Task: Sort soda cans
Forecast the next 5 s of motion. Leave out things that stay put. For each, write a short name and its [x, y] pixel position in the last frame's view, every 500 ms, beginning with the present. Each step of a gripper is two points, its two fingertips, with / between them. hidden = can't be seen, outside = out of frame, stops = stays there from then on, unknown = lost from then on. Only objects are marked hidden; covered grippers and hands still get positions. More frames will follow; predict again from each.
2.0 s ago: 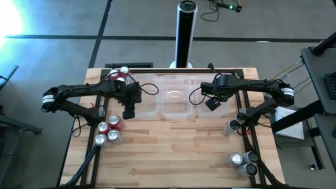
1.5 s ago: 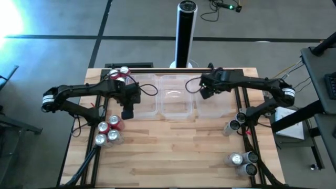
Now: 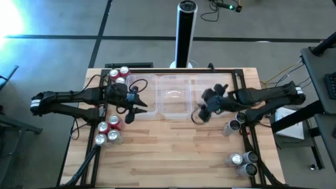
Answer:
left gripper: [148, 106]/[147, 111] [151, 122]/[147, 127] [149, 131]/[145, 137] [150, 137]/[146, 143] [151, 139]/[147, 145] [156, 138]/[152, 144] [171, 142]/[169, 149] [185, 150]/[182, 156] [187, 154]/[184, 160] [184, 150]/[182, 157] [177, 146]/[176, 153]
right gripper: [202, 107]/[201, 101] [207, 126]/[208, 117] [214, 138]/[212, 130] [207, 149]/[203, 143] [203, 157]/[198, 150] [209, 161]/[203, 153] [230, 163]/[225, 153] [235, 165]/[229, 153] [235, 165]/[231, 154] [233, 164]/[228, 153] [223, 144]/[220, 134]

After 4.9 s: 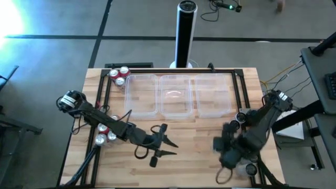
silver soda can: hidden hidden [214, 93] [212, 93] [209, 92] [207, 89] stops
left gripper: [178, 147]/[177, 154] [173, 143]/[172, 150] [166, 141]/[165, 148] [160, 118]/[161, 124] [157, 104]/[159, 110] stops
right gripper: [226, 153]/[222, 143] [211, 108]/[210, 98] [216, 95]/[212, 87] [216, 94]/[209, 87] [214, 92]/[206, 86] [212, 90]/[203, 84] [211, 90]/[202, 84] [212, 91]/[201, 84] [214, 86]/[202, 79] [221, 80]/[209, 73] [225, 81]/[214, 74]

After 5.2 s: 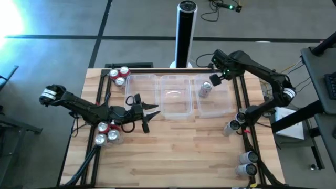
left gripper: [159, 106]/[161, 111] [159, 107]/[161, 112] [160, 108]/[161, 114] [160, 108]/[161, 114] [160, 108]/[161, 114] [160, 108]/[161, 113] [159, 110]/[160, 115] [137, 100]/[140, 105] [116, 85]/[121, 92] [114, 73]/[116, 81] [121, 75]/[113, 80]
right gripper: [225, 83]/[214, 76] [224, 83]/[216, 77] [225, 84]/[218, 79] [226, 85]/[218, 81] [224, 86]/[216, 81] [222, 87]/[215, 82] [224, 83]/[216, 78] [215, 84]/[211, 79] [207, 93]/[205, 87] stops

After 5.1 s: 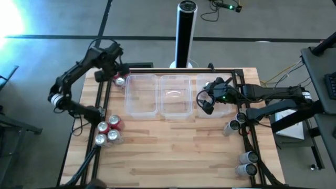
left gripper: [122, 75]/[112, 79] [123, 76]/[112, 81] [124, 74]/[112, 78] [124, 71]/[112, 75] [125, 74]/[114, 78] [125, 74]/[114, 78] [126, 76]/[114, 80] [127, 79]/[114, 83] stops

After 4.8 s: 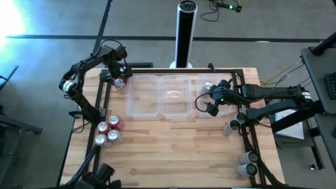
silver soda can with red lettering: [120, 86] [120, 86] [120, 86] [120, 86] [121, 86] [120, 87] [118, 87] [112, 88] [112, 78] [131, 75] [154, 73]
left gripper: [127, 81]/[113, 85] [127, 81]/[113, 85] [127, 82]/[113, 85] [127, 83]/[114, 86] [126, 83]/[114, 86] [125, 83]/[114, 86] [122, 83]/[112, 86] [117, 84]/[107, 87] [113, 73]/[110, 82] [131, 70]/[130, 79] [154, 69]/[153, 78]
right gripper: [209, 97]/[208, 91] [210, 97]/[209, 91] [211, 98]/[209, 92] [211, 98]/[209, 92] [210, 98]/[209, 92] [210, 96]/[209, 91] [207, 97]/[206, 91] [193, 99]/[193, 93] [189, 95]/[189, 87] [178, 92]/[180, 82] [165, 91]/[169, 78]

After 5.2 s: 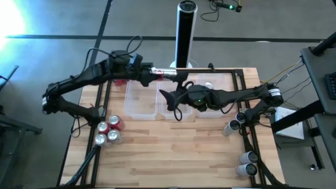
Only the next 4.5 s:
silver soda can with red lettering: [164, 73] [164, 75] [164, 77] [164, 78] [165, 78] [169, 79] [184, 83] [191, 89] [193, 91] [193, 91]
left gripper: [163, 68]/[163, 78] [164, 70]/[163, 79] [164, 72]/[162, 81] [165, 74]/[162, 82] [165, 73]/[162, 83] [160, 72]/[155, 86] [137, 78]/[132, 90] [134, 85]/[130, 95] [132, 83]/[129, 93] [130, 85]/[127, 94]
right gripper: [159, 90]/[164, 77] [160, 89]/[165, 75] [161, 88]/[166, 74] [162, 87]/[167, 73] [163, 85]/[168, 74] [167, 84]/[171, 75] [182, 88]/[186, 78] [189, 94]/[192, 83] [190, 96]/[194, 85] [190, 96]/[194, 86]

